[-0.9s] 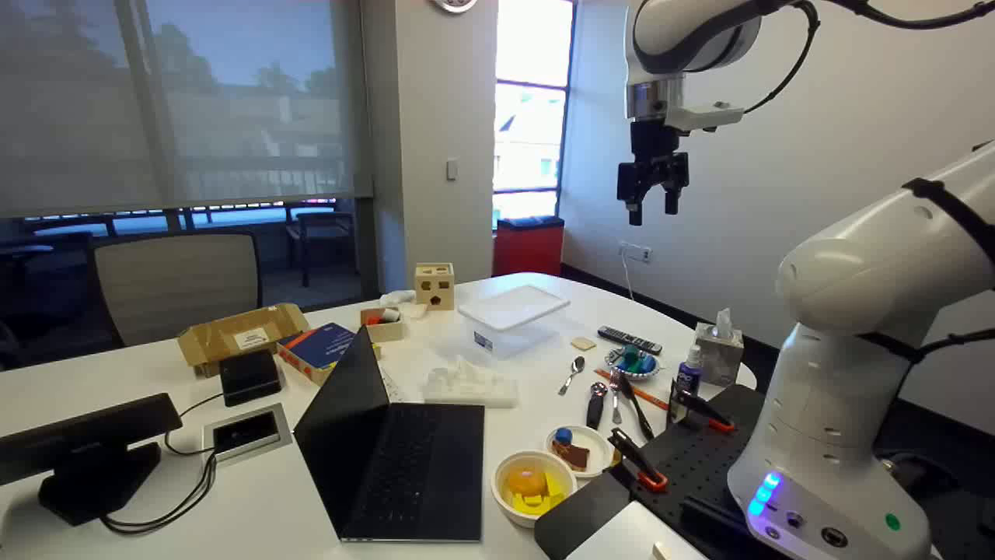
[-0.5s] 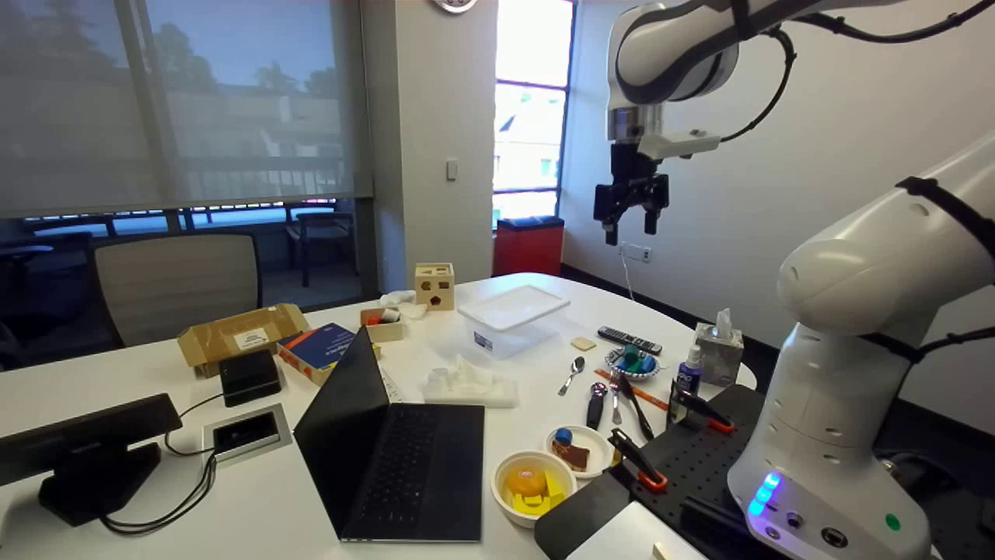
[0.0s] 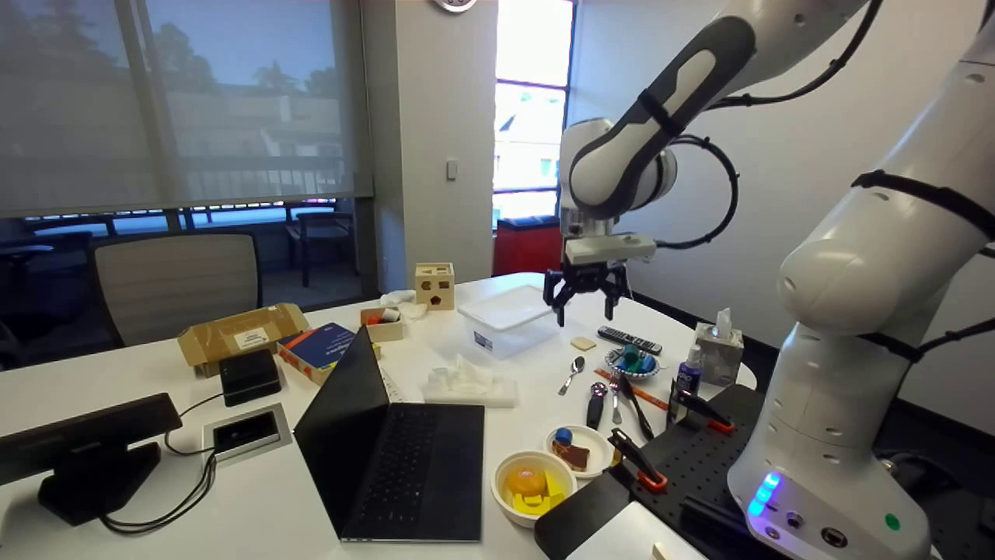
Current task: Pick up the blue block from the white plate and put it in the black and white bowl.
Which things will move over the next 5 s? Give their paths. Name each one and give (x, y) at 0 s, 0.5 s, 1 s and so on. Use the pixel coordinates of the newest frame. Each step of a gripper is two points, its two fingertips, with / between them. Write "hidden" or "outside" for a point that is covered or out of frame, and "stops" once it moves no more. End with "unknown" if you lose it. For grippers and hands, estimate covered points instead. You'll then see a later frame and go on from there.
blue block: (563, 437) (563, 437) (563, 437) (563, 437) (565, 438) (567, 439) (566, 440) (564, 431) (589, 398) (628, 356) (666, 314)
gripper: (605, 320)/(561, 326) (600, 396)/(556, 396) (584, 431)/(543, 424) (579, 442)/(541, 434) (582, 443)/(545, 434) (582, 439)/(547, 428) (575, 444)/(557, 437) (574, 442)/(559, 437) (567, 401)/(552, 395) (618, 356)/(603, 351) (680, 316)/(665, 314)

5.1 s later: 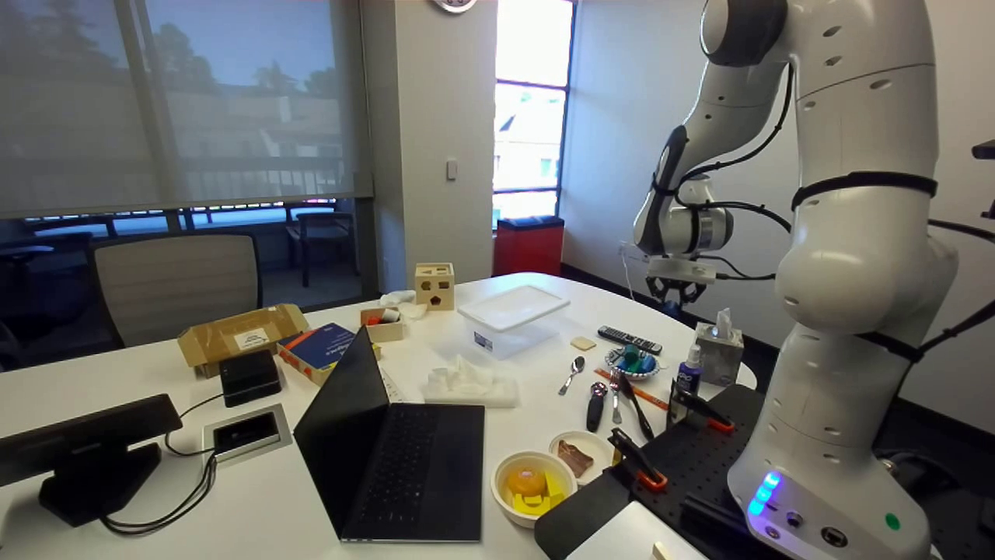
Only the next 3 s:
blue block: (672, 308) (651, 302) (649, 314) (648, 328) (646, 339) (641, 343) (637, 347)
gripper: (679, 312)/(664, 310) (657, 307)/(643, 305) (660, 334)/(646, 333) (658, 344)/(644, 342) (654, 341)/(640, 340) (647, 355)/(633, 354) (642, 358)/(629, 358)

